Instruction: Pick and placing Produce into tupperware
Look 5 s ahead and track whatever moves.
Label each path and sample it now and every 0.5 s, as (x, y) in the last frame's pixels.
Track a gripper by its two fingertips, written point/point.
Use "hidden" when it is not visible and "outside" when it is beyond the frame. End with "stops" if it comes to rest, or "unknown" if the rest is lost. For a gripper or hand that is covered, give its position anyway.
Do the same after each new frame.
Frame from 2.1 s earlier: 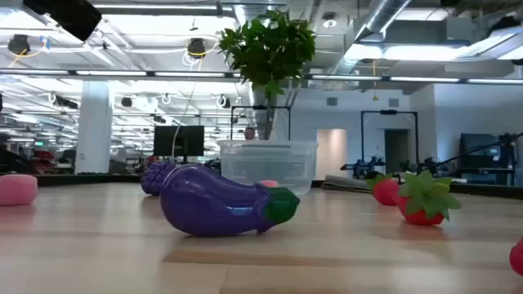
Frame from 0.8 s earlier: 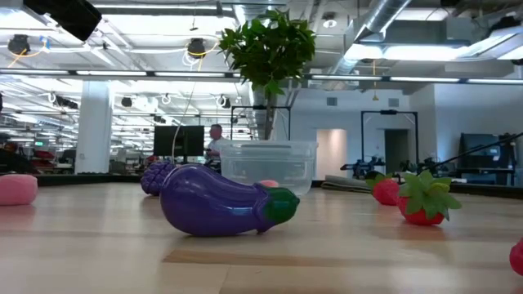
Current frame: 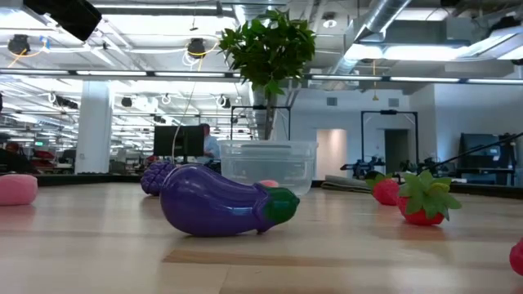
robot's left gripper: (97, 24)/(97, 24) (105, 31)/(105, 31) (110, 24)/(110, 24) outside outside outside outside outside outside outside outside

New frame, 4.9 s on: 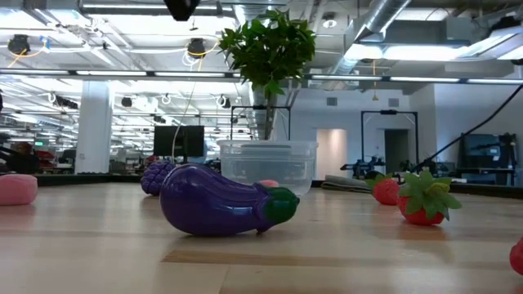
robot's left gripper: outside (186, 66)/(190, 40) (189, 58)/(191, 7) (201, 51)/(204, 2) (155, 107)/(179, 80) (142, 135)/(171, 119) (146, 144)/(177, 132) (159, 162)/(186, 155) (150, 179)/(175, 179) stops
robot's right gripper: outside outside outside outside outside/(381, 6) outside/(381, 2) outside outside stops

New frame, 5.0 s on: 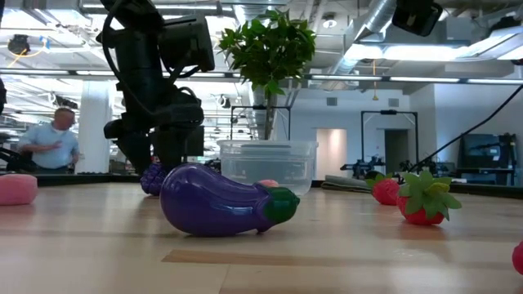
purple toy grapes: (159, 178) (158, 178) (156, 179) (156, 179) (156, 179) (161, 173) (186, 143) (223, 96) (254, 89) (259, 114) (260, 118)
robot's left gripper: (148, 179)/(172, 180) (152, 179)/(174, 180) (151, 187)/(173, 189) (150, 188)/(170, 190) (152, 188)/(169, 190) (154, 186)/(171, 188) (181, 152)/(196, 151) (225, 103)/(239, 96) (254, 95)/(266, 89) (262, 118)/(271, 117) (265, 127)/(272, 128)

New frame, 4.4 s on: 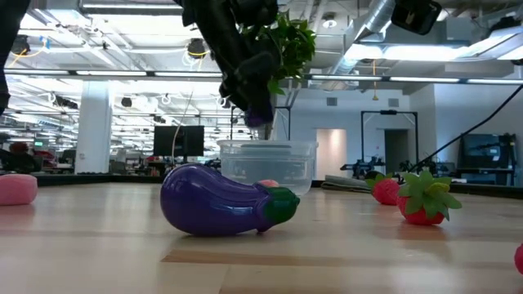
purple toy grapes: (258, 113) (260, 117) (261, 121) (262, 125) (257, 131) (255, 134) (265, 163) (278, 176) stops
robot's left gripper: (260, 120)/(269, 118) (265, 122)/(273, 122) (265, 131)/(272, 130) (264, 132)/(271, 131) (256, 139)/(262, 138) (256, 142)/(261, 140) (255, 142)/(262, 140) (252, 134)/(259, 129) (230, 81)/(231, 69) (169, 72)/(170, 58) (137, 79)/(142, 63)
robot's right gripper: outside outside outside outside outside outside outside outside/(382, 10) outside/(387, 21) (438, 23)/(427, 64) (427, 66)/(434, 88)

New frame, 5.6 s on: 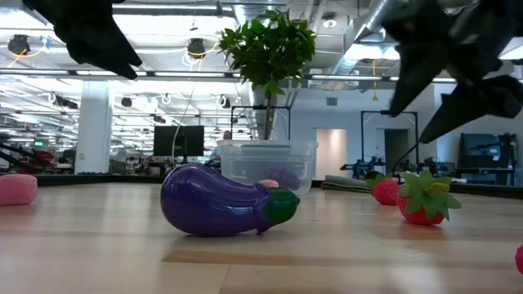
robot's left gripper: (136, 77)/(139, 65) (128, 79)/(131, 68) (126, 77)/(129, 65) (123, 77)/(124, 65) (122, 77)/(124, 66) stops
robot's right gripper: (388, 115)/(420, 141) (370, 144)/(407, 163) (367, 171)/(406, 181) (363, 185)/(402, 192) (367, 188)/(407, 194) (368, 188)/(407, 194) (369, 188)/(406, 194) (368, 188)/(404, 194) (364, 187)/(400, 193) (368, 187)/(396, 193) (372, 189)/(396, 193)

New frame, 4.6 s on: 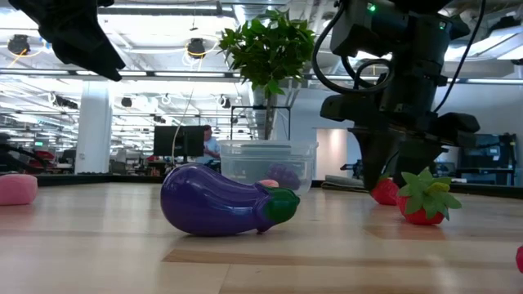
red toy strawberry: (385, 190) (385, 190) (385, 190) (385, 190) (385, 190) (383, 186) (367, 158) (324, 94) (308, 92) (303, 98) (300, 98)
robot's right gripper: (369, 188)/(396, 193) (372, 189)/(397, 193) (373, 189)/(397, 193) (373, 189)/(396, 193) (373, 189)/(396, 193) (371, 189)/(394, 193) (355, 149)/(377, 159) (312, 77)/(328, 94) (301, 85)/(314, 99) (296, 93)/(309, 105) (293, 91)/(306, 103)

